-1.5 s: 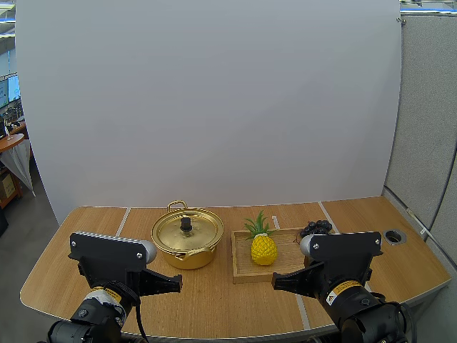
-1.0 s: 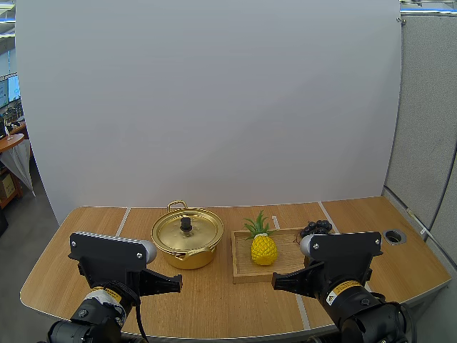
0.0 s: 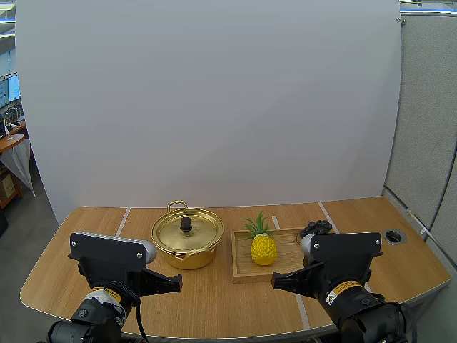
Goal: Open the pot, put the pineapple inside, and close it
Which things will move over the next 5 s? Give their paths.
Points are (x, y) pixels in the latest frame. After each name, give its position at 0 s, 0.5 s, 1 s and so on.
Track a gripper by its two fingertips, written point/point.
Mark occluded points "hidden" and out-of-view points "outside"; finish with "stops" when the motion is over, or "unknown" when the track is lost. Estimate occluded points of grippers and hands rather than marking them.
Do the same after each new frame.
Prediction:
robot's left gripper: (144, 251)/(144, 251) (143, 250)/(143, 250) (117, 171)/(117, 171) (109, 152)/(109, 152) (142, 169)/(142, 169) (152, 182)/(153, 182) (136, 178)/(170, 185) (162, 188)/(188, 204) (173, 207)/(195, 221) (179, 213)/(200, 227) (181, 219)/(200, 231)
robot's right gripper: (311, 263)/(311, 263) (311, 263)/(311, 263) (330, 196)/(330, 196) (350, 160)/(350, 160) (323, 196)/(323, 196) (314, 205)/(314, 205) (293, 202)/(332, 203) stops

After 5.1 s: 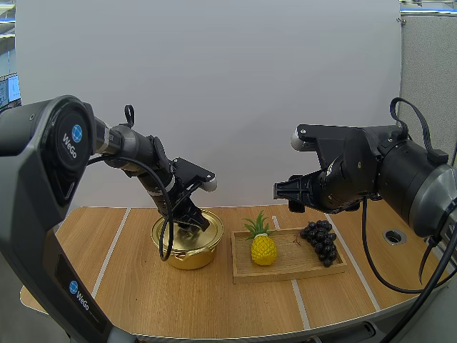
gold pot lid with black knob: (187, 229) (173, 151) (159, 73) (145, 9) (134, 2) stops
robot's left gripper: (185, 222)/(196, 229) (187, 200)/(195, 206) (168, 65)/(179, 71) outside outside stops
robot's right gripper: (293, 203)/(332, 203) (293, 203)/(332, 203) (293, 203)/(332, 203) (285, 197)/(324, 201) (271, 204)/(306, 206) (243, 214)/(276, 213) (244, 231)/(275, 229) (249, 241)/(280, 240) (248, 245)/(278, 244) (249, 255)/(278, 254) (250, 247)/(275, 247)

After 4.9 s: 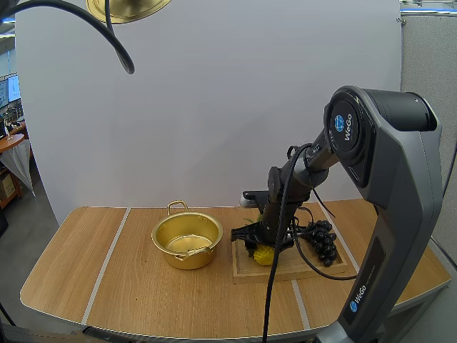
yellow toy pineapple: (264, 243) (226, 227) (188, 210) (187, 219) (194, 231) (193, 234) (191, 238) stops
robot's right gripper: (251, 254)/(276, 253) (221, 204)/(248, 202) (171, 213)/(197, 207) (172, 242)/(195, 233) (180, 246)/(203, 237) (180, 254)/(203, 245) (179, 254)/(205, 244) (175, 228)/(204, 218) (186, 186)/(221, 176) (219, 168)/(260, 157) (249, 150)/(294, 138)

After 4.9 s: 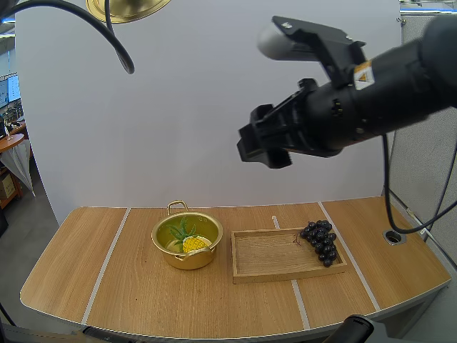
gold pot lid with black knob: (131, 0) (131, 0) (131, 0) (131, 0) (132, 15) (134, 30) (149, 85) (165, 139) (181, 194) (183, 210) (185, 226)
robot's left gripper: outside outside outside outside outside (123, 9)/(137, 14) (164, 81)/(175, 86) (174, 150)/(184, 156) (180, 181)/(188, 187) (182, 201)/(189, 207) (185, 220)/(191, 226)
robot's right gripper: (241, 153)/(285, 142) (267, 200)/(310, 183) (296, 204)/(300, 202) stops

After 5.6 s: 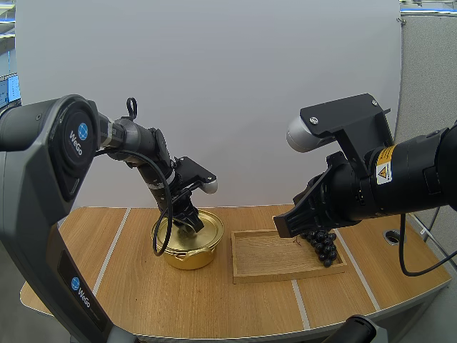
robot's left gripper: (186, 220)/(194, 228) (178, 190)/(197, 208) (151, 103)/(176, 131) (107, 62)/(147, 96) (107, 89)/(111, 91) (59, 54)/(59, 54) (48, 92)/(49, 92) (81, 133)/(81, 133) (123, 204)/(123, 204) (133, 233)/(133, 233) (137, 255)/(138, 255)
robot's right gripper: (299, 203)/(299, 203) (299, 203)/(299, 203) (299, 203)/(299, 203) (299, 203)/(299, 203) (295, 204)/(295, 204) (316, 158)/(316, 158) (345, 104)/(345, 104) (343, 124)/(343, 124) (318, 194)/(318, 194) (311, 237)/(311, 237) (308, 264)/(308, 264)

